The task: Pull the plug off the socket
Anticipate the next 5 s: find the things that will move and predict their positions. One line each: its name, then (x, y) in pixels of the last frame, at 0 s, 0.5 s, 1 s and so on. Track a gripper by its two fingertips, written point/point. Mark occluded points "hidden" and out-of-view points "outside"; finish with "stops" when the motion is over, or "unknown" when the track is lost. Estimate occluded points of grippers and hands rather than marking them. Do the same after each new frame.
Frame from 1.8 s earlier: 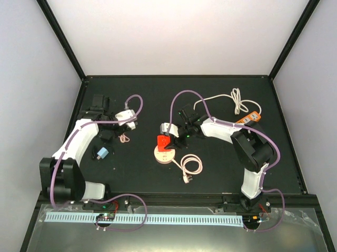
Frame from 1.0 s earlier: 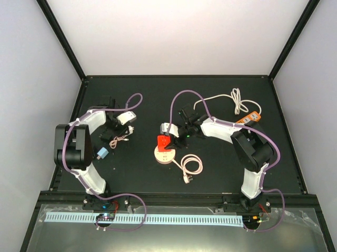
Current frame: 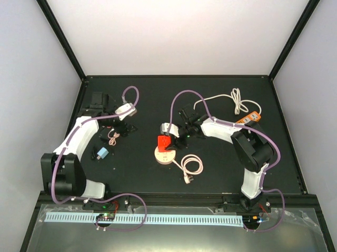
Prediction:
robot's left gripper: (128, 115)/(137, 129) (141, 123)/(147, 140) (157, 135)/(159, 153) (162, 135)/(163, 153) (163, 138)/(164, 149) (163, 139)/(165, 151) (163, 139)/(165, 151) (162, 139)/(164, 151) stops
robot's right gripper: (166, 150)/(165, 137) (167, 148)/(168, 132) (175, 140)/(178, 133) (176, 148)/(178, 148) (170, 150)/(171, 150) (168, 157)/(168, 157) stops

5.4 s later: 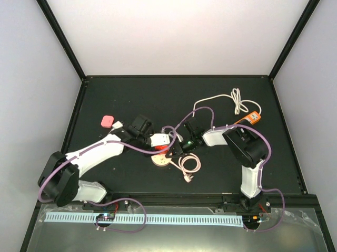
red cube plug adapter: (162, 145) (162, 145) (148, 146) (134, 149) (116, 160) (117, 158) (120, 155) (124, 152) stops
robot's left gripper: (159, 140)/(161, 152) (160, 139)/(162, 152) (154, 134)/(156, 146) (130, 140)/(134, 152) (115, 151)/(118, 162) (117, 150)/(120, 160) (119, 147)/(123, 157) (124, 143)/(130, 156) (122, 124)/(132, 139) stops
robot's right gripper: (167, 157)/(167, 157) (167, 157)/(167, 157) (166, 151)/(167, 151) (166, 147)/(169, 146) (169, 136)/(173, 134) (172, 135)/(178, 133) (171, 135)/(179, 132) (171, 135)/(180, 131) (167, 141)/(175, 131) (171, 163)/(173, 149) (173, 167)/(175, 157)

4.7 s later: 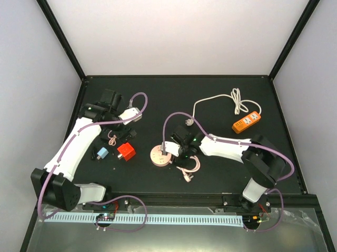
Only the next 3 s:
round pink socket with cord: (161, 155) (162, 154) (170, 146) (183, 142) (197, 139) (211, 135) (213, 135)
robot's left gripper: (123, 122)/(135, 137) (124, 123)/(135, 138) (126, 123)/(138, 137) (127, 123)/(139, 137) (128, 119)/(141, 132) (120, 104)/(135, 115) (97, 105)/(112, 109)
robot's right gripper: (174, 165)/(176, 153) (173, 166)/(174, 159) (182, 154)/(182, 153) (208, 144)/(209, 142) (223, 147)/(227, 142) (215, 118)/(227, 103) (227, 102)/(245, 94)

